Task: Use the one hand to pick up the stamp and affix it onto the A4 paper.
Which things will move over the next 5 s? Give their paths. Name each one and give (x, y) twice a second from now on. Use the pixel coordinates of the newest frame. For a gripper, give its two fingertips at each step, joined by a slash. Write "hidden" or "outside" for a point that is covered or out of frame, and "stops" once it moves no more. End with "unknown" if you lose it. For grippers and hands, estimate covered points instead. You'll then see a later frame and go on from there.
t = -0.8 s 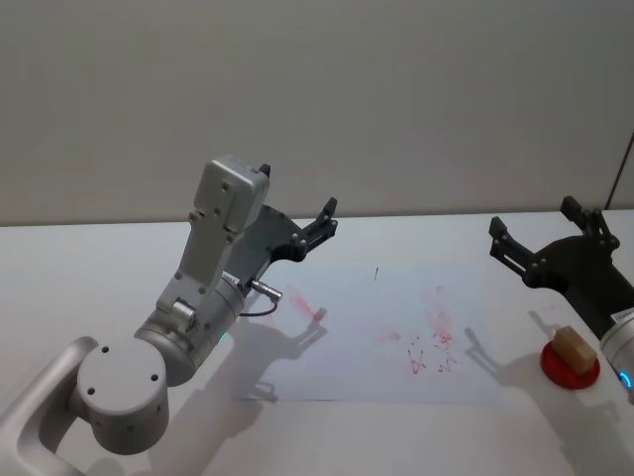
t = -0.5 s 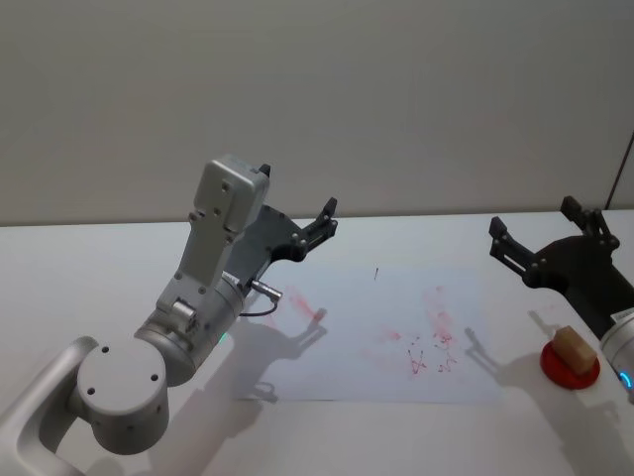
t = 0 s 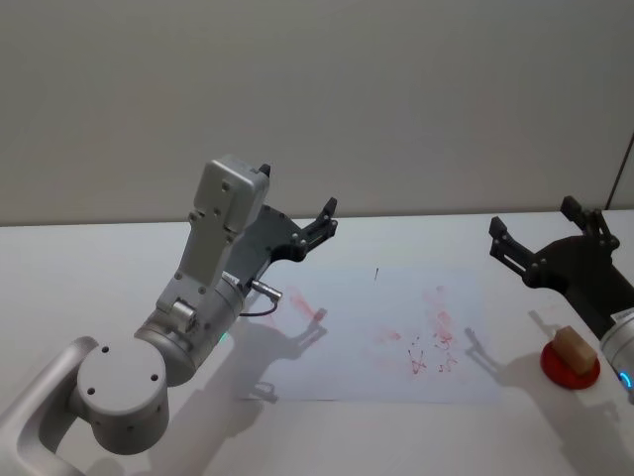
robot's right gripper: (495, 227)/(561, 207) (515, 234)/(582, 214) (568, 264)/outside (580, 278)/outside (587, 288)/outside (598, 322)/outside (573, 347)/outside (560, 355)/(620, 330) (547, 363)/(604, 338) (545, 366)/(590, 347) (557, 363)/(576, 354)

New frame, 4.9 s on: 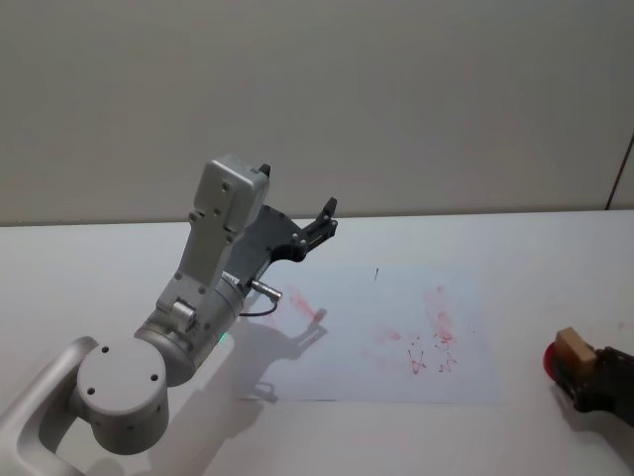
wooden block stamp: (575, 352) (571, 354) (540, 338) (501, 317) (474, 317) (465, 350) (452, 356) (454, 336) (507, 272) (571, 274) (592, 308)
robot's right gripper: (554, 363)/(578, 353) (560, 362)/(573, 356) (545, 329)/(557, 323) (490, 297)/(502, 290) (463, 329)/(474, 321) (456, 358)/(467, 350) (444, 366)/(454, 358) (446, 346)/(456, 338) (485, 268)/(497, 262) (565, 278)/(579, 273) (586, 318)/(599, 313)

